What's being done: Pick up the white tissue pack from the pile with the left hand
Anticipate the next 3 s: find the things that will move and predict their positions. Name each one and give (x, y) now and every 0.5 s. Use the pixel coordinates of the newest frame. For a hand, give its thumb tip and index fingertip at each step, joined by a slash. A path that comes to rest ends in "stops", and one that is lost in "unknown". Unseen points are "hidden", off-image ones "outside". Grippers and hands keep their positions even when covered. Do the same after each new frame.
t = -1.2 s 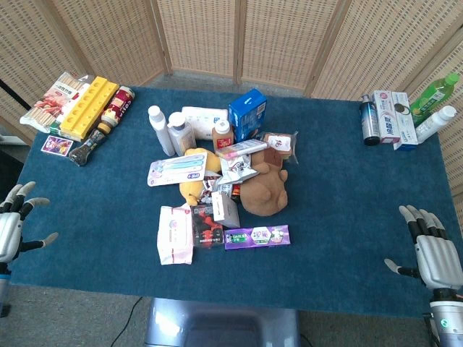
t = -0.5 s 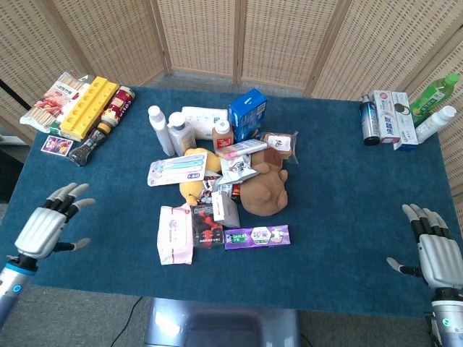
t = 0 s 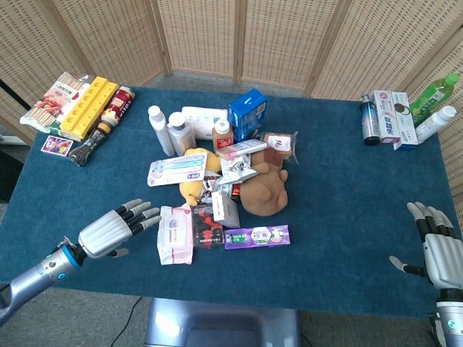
white and pink tissue pack: (175, 234) (175, 234) (175, 234) (174, 236) (172, 238) (162, 231) (148, 210)
left robot hand: (128, 251)/(161, 218) (139, 255)/(177, 228) (150, 250)/(190, 228) (156, 247)/(192, 231) (158, 245)/(189, 235) (150, 239)/(177, 228) (134, 225)/(159, 205)
right robot hand: (390, 257)/(408, 203) (393, 255)/(414, 201) (396, 253)/(418, 200) (397, 253)/(419, 199) (397, 252)/(420, 199) (396, 253)/(419, 199) (393, 254)/(415, 200)

